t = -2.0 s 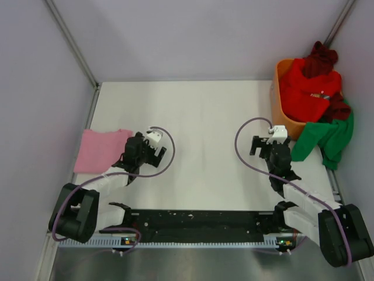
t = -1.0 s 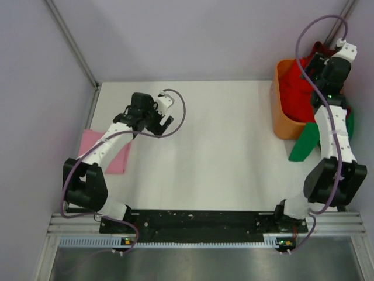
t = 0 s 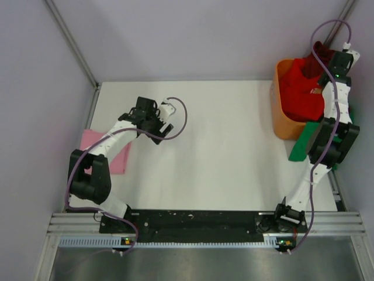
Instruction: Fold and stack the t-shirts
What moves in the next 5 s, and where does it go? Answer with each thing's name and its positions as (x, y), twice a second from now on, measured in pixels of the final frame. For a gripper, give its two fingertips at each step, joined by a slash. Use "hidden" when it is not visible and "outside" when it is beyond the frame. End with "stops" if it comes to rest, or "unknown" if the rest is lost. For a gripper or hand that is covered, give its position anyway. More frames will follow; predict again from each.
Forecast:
red printed t-shirt: (309, 91) (307, 84) (287, 74) (194, 108) (187, 123) (180, 137) (176, 143) (184, 141) (197, 140) (200, 140) (200, 140)
robot's left gripper: (151, 127)/(163, 139) (152, 128)/(163, 140) (147, 122)/(160, 134) (120, 116)/(137, 124) (120, 111)/(137, 120) (108, 111)/(127, 118) (166, 146)/(171, 159) (170, 162)/(172, 172) (140, 131)/(147, 141) (156, 131)/(162, 141) (158, 141)/(163, 147)
robot's right gripper: (326, 83)/(326, 84) (337, 45)/(337, 45) (296, 3)/(297, 2) (193, 44)/(194, 43) (177, 64)/(178, 64) (148, 111)/(156, 103) (192, 93)/(202, 88) (204, 115)/(204, 115) (231, 138)/(238, 137) (237, 133)/(247, 133) (239, 140)/(240, 140)

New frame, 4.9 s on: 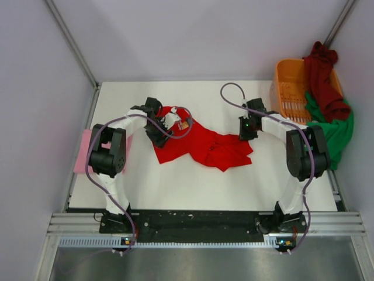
red printed t-shirt: (200, 140) (200, 140) (208, 113) (222, 114) (219, 130) (212, 132) (207, 133) (207, 133) (206, 130) (198, 125) (206, 120)
robot's left gripper: (157, 140)/(163, 148) (158, 146)/(158, 146) (135, 99)/(135, 99) (111, 88)/(111, 88) (139, 117)/(139, 117) (145, 129)/(150, 142) (146, 132)/(151, 142) (135, 130)/(142, 139) (138, 132)/(142, 138) (139, 136)/(139, 136) (121, 100)/(121, 100)
robot's right gripper: (239, 140)/(240, 140) (243, 127)/(244, 127) (268, 87)/(268, 87) (312, 74)/(312, 74) (252, 51)/(252, 51) (241, 82)/(255, 80) (225, 159)/(238, 154) (217, 197)/(219, 182) (229, 179)/(229, 179) (250, 147)/(250, 147) (296, 96)/(297, 95)

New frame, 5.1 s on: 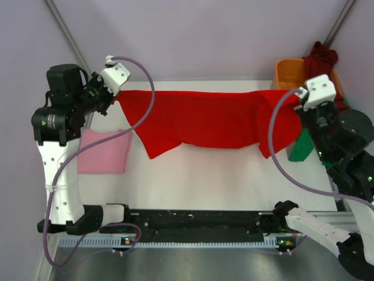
red printed t-shirt: (210, 119) (206, 117) (199, 64) (200, 79) (198, 129) (199, 128) (197, 124) stops
robot's left gripper: (114, 94)/(114, 94) (117, 84)/(117, 84) (111, 25)/(111, 25) (126, 96)/(126, 96) (120, 142)/(120, 142) (126, 143)/(126, 143) (127, 129)/(127, 129) (128, 126)/(128, 126) (130, 123)/(130, 123) (130, 123)/(130, 123) (133, 122)/(133, 122)
robot's right gripper: (306, 94)/(307, 93) (282, 67)/(282, 67) outside (251, 113)/(251, 112) (232, 179)/(232, 179) (246, 156)/(246, 156) (240, 126)/(240, 126) (241, 123)/(241, 122) (236, 109)/(243, 98) (247, 134)/(261, 133) (261, 148)/(262, 148)

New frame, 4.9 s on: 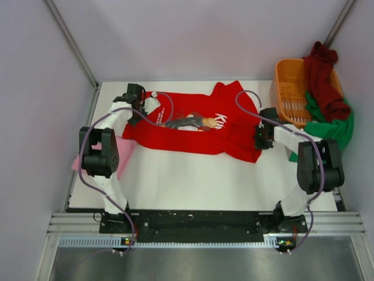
red printed t-shirt: (197, 122) (199, 123) (199, 123) (199, 123) (201, 119) (200, 117) (200, 117) (200, 117) (202, 118) (209, 124) (215, 133)
robot's left gripper: (132, 122)/(132, 122) (139, 122)/(139, 122) (138, 122)/(138, 122) (137, 123)/(137, 123) (136, 120)/(136, 120) (135, 120)/(135, 120) (131, 111)/(138, 121) (145, 131)/(148, 142) (148, 136)/(148, 136) (153, 145)/(153, 145) (162, 163)/(162, 163)
robot's right gripper: (257, 149)/(257, 149) (265, 147)/(269, 148) (246, 137)/(258, 137) (242, 124)/(248, 124) (250, 113)/(251, 113) (253, 106)/(253, 106) (250, 103)/(259, 100) (251, 137)/(268, 138) (258, 151)/(258, 151) (273, 156)/(273, 157) (285, 162)/(285, 162)

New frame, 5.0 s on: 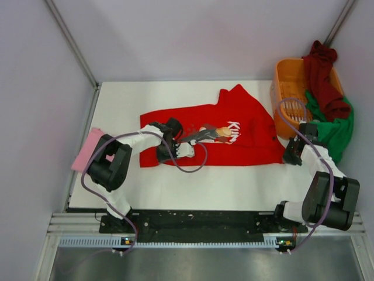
folded pink t-shirt: (103, 155) (103, 155) (103, 155) (102, 156) (93, 160) stops
robot's left gripper: (163, 163)/(163, 163) (157, 149)/(160, 158) (135, 135)/(140, 140) (129, 141)/(129, 141) (113, 139)/(116, 141) (133, 125)/(139, 131) (145, 140)/(149, 144) (145, 142)/(149, 146) (144, 142)/(149, 146) (144, 142)/(148, 146) (141, 138)/(145, 142)
robot's right gripper: (285, 161)/(285, 162) (283, 160)/(291, 164) (282, 155)/(291, 160) (282, 155)/(291, 159) (282, 153)/(292, 157) (260, 135)/(270, 136) (243, 143)/(252, 144) (242, 141)/(243, 141) (230, 128)/(233, 129) (214, 125)/(221, 127) (213, 129)/(221, 129)

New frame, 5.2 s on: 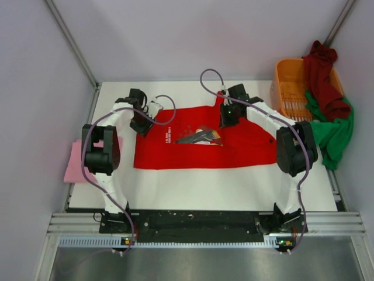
red printed t-shirt: (211, 135) (211, 135) (211, 135) (211, 135) (211, 135) (211, 135) (210, 136) (208, 146) (206, 155) stops
robot's left gripper: (141, 134)/(146, 137) (192, 122)/(192, 122) (227, 135)/(227, 135) (219, 130)/(221, 132) (199, 115)/(202, 121) (144, 159)/(147, 169) (143, 168)/(143, 168) (139, 178)/(139, 178) (133, 183)/(136, 192) (121, 132)/(130, 135) (127, 135)/(135, 136)
robot's right gripper: (220, 127)/(221, 127) (247, 119)/(247, 119) (252, 128)/(253, 128) (256, 130)/(257, 130) (263, 126)/(275, 128) (272, 153)/(284, 161) (279, 162)/(280, 163) (279, 172)/(279, 172) (279, 184)/(284, 194) (284, 152)/(298, 168) (229, 102)/(246, 100)

